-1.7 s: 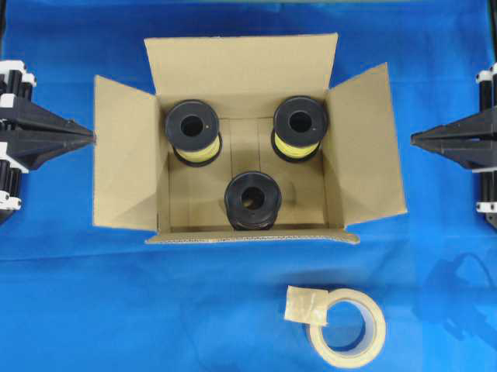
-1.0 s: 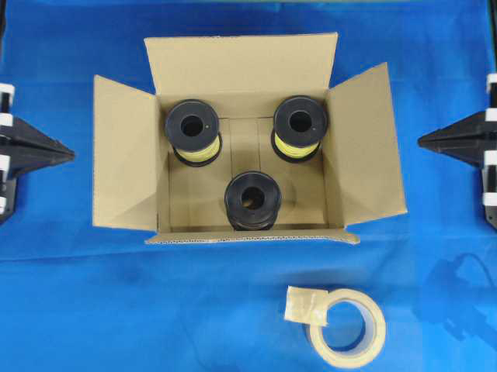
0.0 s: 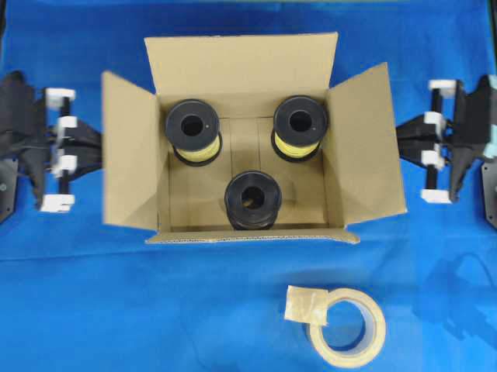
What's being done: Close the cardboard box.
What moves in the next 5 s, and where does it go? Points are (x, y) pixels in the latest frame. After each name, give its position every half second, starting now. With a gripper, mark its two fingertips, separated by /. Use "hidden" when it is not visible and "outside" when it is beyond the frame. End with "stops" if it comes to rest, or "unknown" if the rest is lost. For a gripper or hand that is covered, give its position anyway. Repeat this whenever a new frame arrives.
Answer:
cardboard box: (252, 143) (250, 140) (248, 139) (248, 139) (247, 131) stops
robot's left gripper: (128, 155)/(128, 158) (189, 135)/(189, 138) (221, 138)/(221, 141) (243, 114)/(244, 117) (270, 85)/(270, 88) stops
robot's right gripper: (371, 146)/(371, 140) (318, 136)/(319, 131) (286, 144)/(287, 138) (285, 143)/(286, 137) (285, 143)/(285, 137) (285, 143)/(285, 138) (292, 146)/(293, 140) (344, 231)/(342, 223) (335, 281)/(333, 274) (334, 223)/(333, 216) (326, 179)/(326, 173)

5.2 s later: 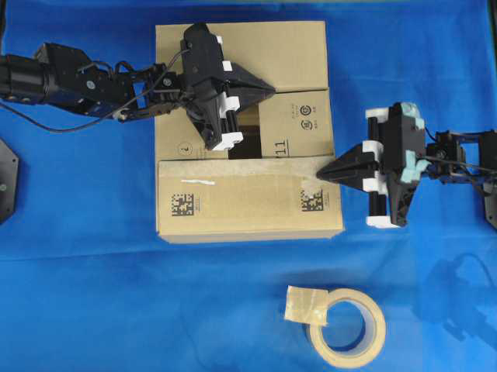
cardboard box: (247, 133) (247, 130) (247, 130) (247, 130) (247, 131) (247, 153) (248, 164) stops
robot's left gripper: (271, 88)/(272, 91) (269, 74)/(270, 77) outside outside (246, 5)/(247, 8) (246, 39)/(247, 42) (236, 105)/(237, 108) (227, 131)/(228, 134) (224, 137)/(225, 140) (222, 143)/(223, 146) (206, 143)/(206, 146)
robot's right gripper: (322, 180)/(322, 174) (319, 179)/(320, 173) (318, 178)/(318, 173) (317, 178)/(317, 172) (316, 177)/(317, 172) (316, 175)/(316, 169) (315, 172)/(316, 166) (315, 169)/(316, 163) (315, 158)/(316, 153) (318, 155)/(319, 149) (319, 154)/(320, 148)

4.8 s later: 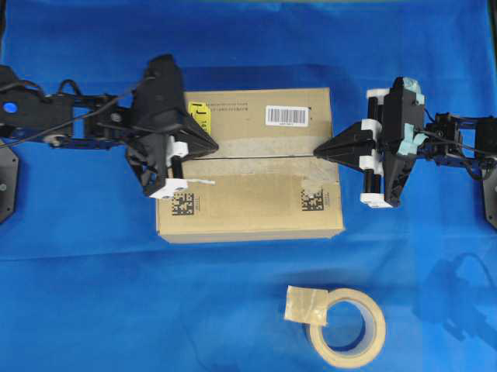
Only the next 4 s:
robot's left gripper: (215, 146)/(216, 149) (181, 158)/(181, 161) (182, 163)/(182, 166) (184, 161)/(184, 164) stops

